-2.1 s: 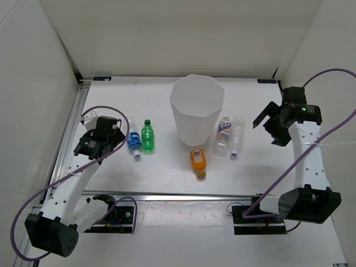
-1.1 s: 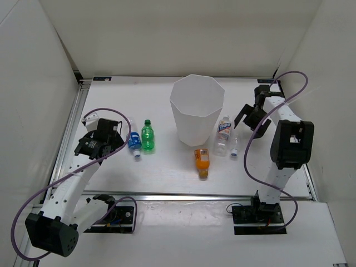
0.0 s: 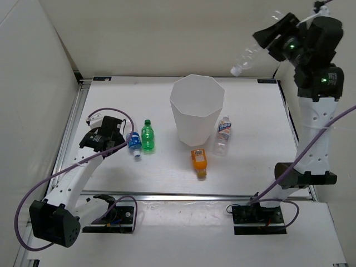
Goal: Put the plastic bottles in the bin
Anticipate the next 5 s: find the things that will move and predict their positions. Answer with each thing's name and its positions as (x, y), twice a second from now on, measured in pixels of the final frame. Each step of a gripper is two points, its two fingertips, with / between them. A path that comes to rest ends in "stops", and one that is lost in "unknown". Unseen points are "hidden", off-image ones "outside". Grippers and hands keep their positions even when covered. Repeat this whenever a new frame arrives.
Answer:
clear unlabeled bottle: (258, 43) (196, 91) hidden hidden hidden hidden hidden hidden hidden hidden hidden
blue-label water bottle: (133, 139) (133, 139) (133, 139) (133, 141) (131, 124) (147, 82) (187, 67) hidden hidden hidden hidden
clear bottle with white, blue and orange label: (223, 136) (223, 136) (223, 136) (223, 136) (223, 136) (223, 136) (223, 136) (223, 136) (223, 136) (232, 135) (234, 116)
robot's left gripper: (99, 155)/(118, 144) (100, 143)/(118, 133) (114, 138)/(132, 129) (121, 132)/(137, 124) (124, 138)/(132, 134) (133, 44)/(143, 37) (187, 72)/(207, 71) (119, 69)/(144, 64) (106, 120)/(128, 114) (96, 130)/(117, 122) (98, 143)/(116, 132)
robot's right gripper: (253, 35)/(262, 43) (190, 74)/(209, 77) (219, 59)/(242, 62) (227, 74)/(251, 77) (242, 78)/(266, 83) (242, 78)/(264, 84) (240, 84)/(261, 91) (235, 124)/(250, 136) (223, 124)/(237, 134) (220, 131)/(228, 136) (242, 85)/(252, 93)

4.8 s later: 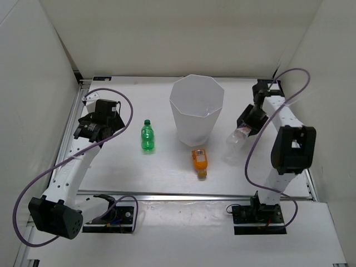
clear bottle with white, blue and orange label: (240, 134) (225, 88) (187, 88) (187, 92) (187, 92) (187, 92) hidden (187, 90) stops
green bottle: (147, 136) (147, 136) (147, 136) (147, 136) (148, 130) (155, 59) (200, 95) (194, 102) stops
robot's left gripper: (96, 133)/(115, 123) (100, 146)/(117, 134) (122, 132)/(139, 123) (141, 137)/(158, 133) (141, 137)/(153, 133) (152, 57)/(166, 52) (194, 88)/(214, 90) (127, 80)/(150, 75) (109, 123)/(129, 116) (109, 135)/(129, 128) (108, 139)/(128, 132)
robot's right gripper: (238, 128)/(247, 135) (228, 52)/(240, 59) (207, 74)/(225, 81) (224, 73)/(244, 79) (237, 85)/(258, 91) (234, 88)/(253, 97) (231, 92)/(248, 102) (219, 133)/(237, 139) (204, 170)/(222, 168) (194, 163)/(212, 161) (198, 163)/(209, 162)

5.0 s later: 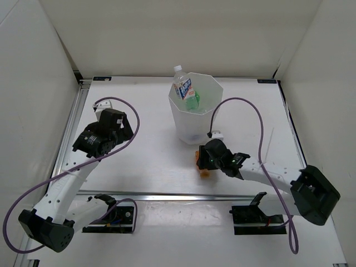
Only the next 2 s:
clear bottle with white, blue and orange label: (185, 89) (185, 89) (184, 88) (187, 97) (189, 103)
green bottle: (192, 101) (192, 101) (192, 102) (197, 104) (200, 105)
orange bottle: (202, 164) (202, 107) (208, 93) (209, 103) (209, 106)
robot's left gripper: (108, 139)/(128, 132) (109, 139)/(129, 132) (108, 137)/(128, 130) (102, 147)/(122, 138) unknown
robot's right gripper: (198, 163)/(209, 162) (203, 120)/(216, 119) (191, 78)/(212, 78) (220, 91)/(239, 97) unknown

